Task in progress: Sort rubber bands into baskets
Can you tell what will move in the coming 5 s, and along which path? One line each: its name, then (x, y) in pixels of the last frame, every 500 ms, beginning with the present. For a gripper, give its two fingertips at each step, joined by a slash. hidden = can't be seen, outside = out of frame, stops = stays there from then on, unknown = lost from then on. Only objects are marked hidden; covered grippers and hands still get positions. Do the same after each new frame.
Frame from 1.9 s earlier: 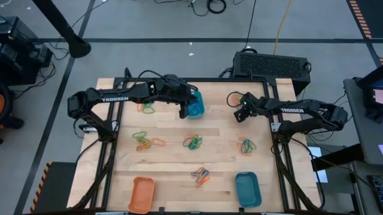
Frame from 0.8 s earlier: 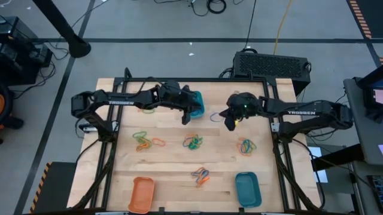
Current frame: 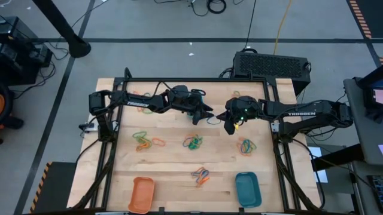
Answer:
blue rubber band: (214, 119) (213, 117) (213, 117) (212, 116) (205, 112) (197, 108) stops
robot's left gripper: (213, 110)/(213, 115) (213, 112)/(213, 117) (213, 114)/(213, 116) (213, 114)/(213, 114) (210, 109)/(210, 109) (198, 101)/(198, 101) (196, 99)/(197, 100) (195, 98)/(196, 102) (195, 131)/(195, 136) (198, 170)/(197, 175) (188, 148)/(188, 152)
robot's right gripper: (217, 117)/(217, 117) (216, 114)/(216, 114) (215, 114)/(215, 114) (215, 114)/(215, 114) (220, 115)/(221, 111) (225, 112)/(228, 107) (224, 112)/(227, 107) (224, 112)/(227, 108) (223, 116)/(226, 111) (223, 125)/(225, 120) (224, 129)/(225, 123)

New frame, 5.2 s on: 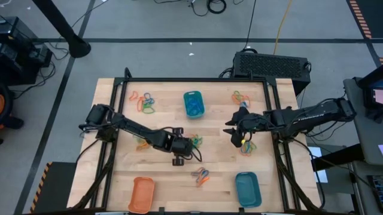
robot's left gripper: (186, 144)/(186, 148) (186, 144)/(186, 148) (186, 145)/(186, 148) (183, 144)/(183, 144) (185, 132)/(185, 132) (187, 113)/(187, 113) (190, 97)/(190, 97) (192, 96)/(192, 97) (191, 96)/(192, 98) (165, 94)/(167, 97) (156, 96)/(158, 99)

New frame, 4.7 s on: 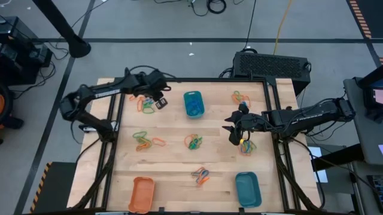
robot's left gripper: (160, 93)/(161, 96) (156, 97)/(158, 99) (161, 96)/(162, 98) (159, 98)/(161, 100) (153, 101)/(155, 103) stops

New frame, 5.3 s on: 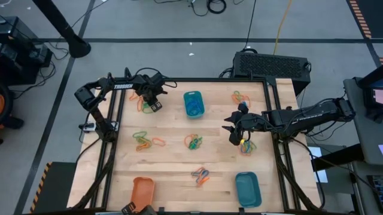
blue rubber band: hidden hidden hidden hidden (156, 93) (153, 95) (151, 97) (148, 99) (149, 97) (150, 96) (165, 99)
orange basket: (141, 195) (141, 195) (142, 191) (142, 191) (142, 191) (142, 190) (143, 189) (144, 188) (144, 185) stops
robot's left gripper: (151, 101)/(153, 103) (151, 102)/(152, 104) (153, 101)/(153, 101) (159, 89)/(159, 89) (148, 97)/(148, 98) (150, 93)/(153, 96) (157, 96)/(160, 98) (157, 96)/(160, 99) (158, 97)/(159, 98) (163, 95)/(163, 95) (179, 95)/(179, 95)

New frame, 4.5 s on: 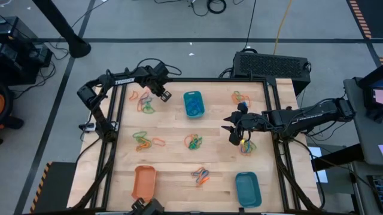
blue rubber band: (150, 96) (165, 99) (179, 102) (194, 105) stops
robot's left gripper: (163, 95)/(163, 95) (179, 95)/(179, 95) (193, 102)/(193, 102) (192, 101)/(193, 103) (171, 101)/(173, 105) (154, 105)/(156, 109) (179, 133)/(180, 137) (196, 158)/(195, 162) (192, 174)/(191, 179) (192, 172)/(191, 176) (193, 173)/(192, 175)

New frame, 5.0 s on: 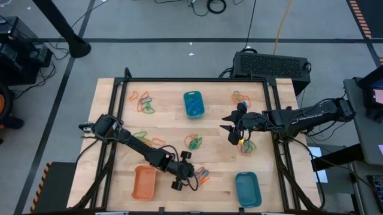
blue rubber band: (197, 173) (197, 167) (196, 161) (195, 140) (195, 110) stops
orange rubber band: (199, 174) (198, 169) (198, 164) (196, 162) stops
robot's left gripper: (193, 173)/(192, 175) (191, 172)/(191, 172) (191, 161)/(191, 161) (193, 127)/(193, 127) (188, 110)/(188, 110) (189, 102)/(191, 106) (197, 109)/(198, 114) (210, 126)/(209, 132) (198, 122)/(199, 128) (199, 125)/(200, 131) (199, 125)/(200, 131)
robot's right gripper: (220, 126)/(222, 120) (230, 131)/(231, 125) (236, 133)/(237, 127) (234, 133)/(236, 126) (235, 133)/(236, 127) (243, 137)/(244, 131) (244, 144)/(246, 138) (246, 147)/(246, 140) (242, 146)/(242, 140) (242, 147)/(242, 142) (238, 146)/(238, 145)

